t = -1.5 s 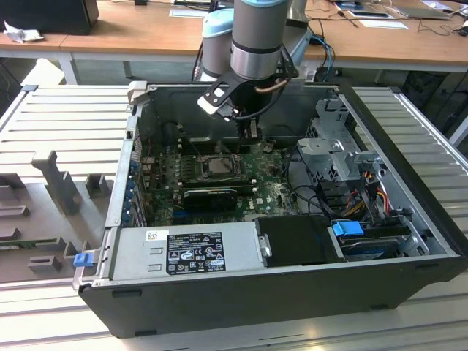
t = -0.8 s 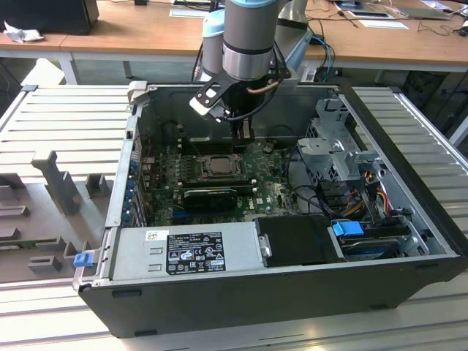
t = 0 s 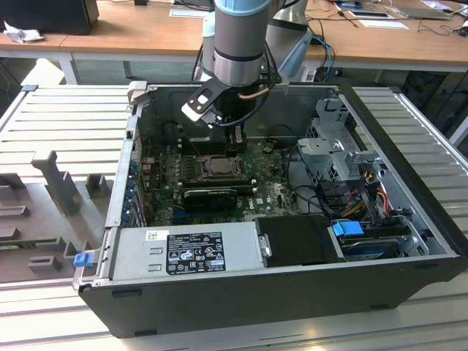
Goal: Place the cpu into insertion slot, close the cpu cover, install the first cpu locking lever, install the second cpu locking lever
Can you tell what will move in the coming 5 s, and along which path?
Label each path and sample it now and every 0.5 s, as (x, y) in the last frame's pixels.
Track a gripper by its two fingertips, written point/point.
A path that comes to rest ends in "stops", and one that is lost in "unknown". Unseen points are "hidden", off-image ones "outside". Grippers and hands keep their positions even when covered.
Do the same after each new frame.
metal cpu cover: (232, 156) (227, 160) (223, 164) stops
gripper: (231, 157)/(231, 157) (225, 157)/(225, 157) (223, 157)/(223, 157) (222, 157)/(222, 157) (222, 157)/(222, 157) (222, 157)/(222, 156) (222, 156)/(222, 156) (222, 156)/(222, 155) (222, 155)/(222, 155) stops

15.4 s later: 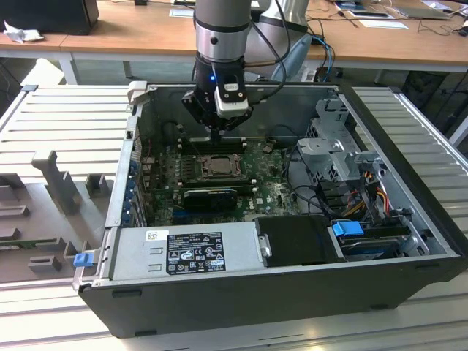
gripper: (216, 143)/(216, 143) (216, 144)/(215, 144) (215, 144)/(215, 144) (215, 144)/(215, 144) (216, 145)/(216, 145) (215, 144)/(215, 144) (213, 143)/(212, 143) (208, 143)/(208, 143) (202, 144)/(202, 144) (196, 144)/(195, 144) (188, 145)/(188, 145)

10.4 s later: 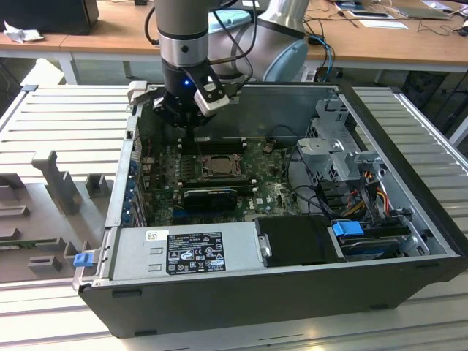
thin metal cpu locking lever: (198, 143) (199, 142) (200, 142) (201, 142) (205, 144) (210, 145) (214, 147) stops
gripper: (191, 141)/(191, 141) (193, 141)/(192, 141) (195, 141)/(194, 141) (196, 141)/(196, 141) (199, 141)/(199, 141) (204, 141)/(204, 141) (207, 141)/(207, 141) (210, 141)/(209, 141) (212, 141)/(212, 141) stops

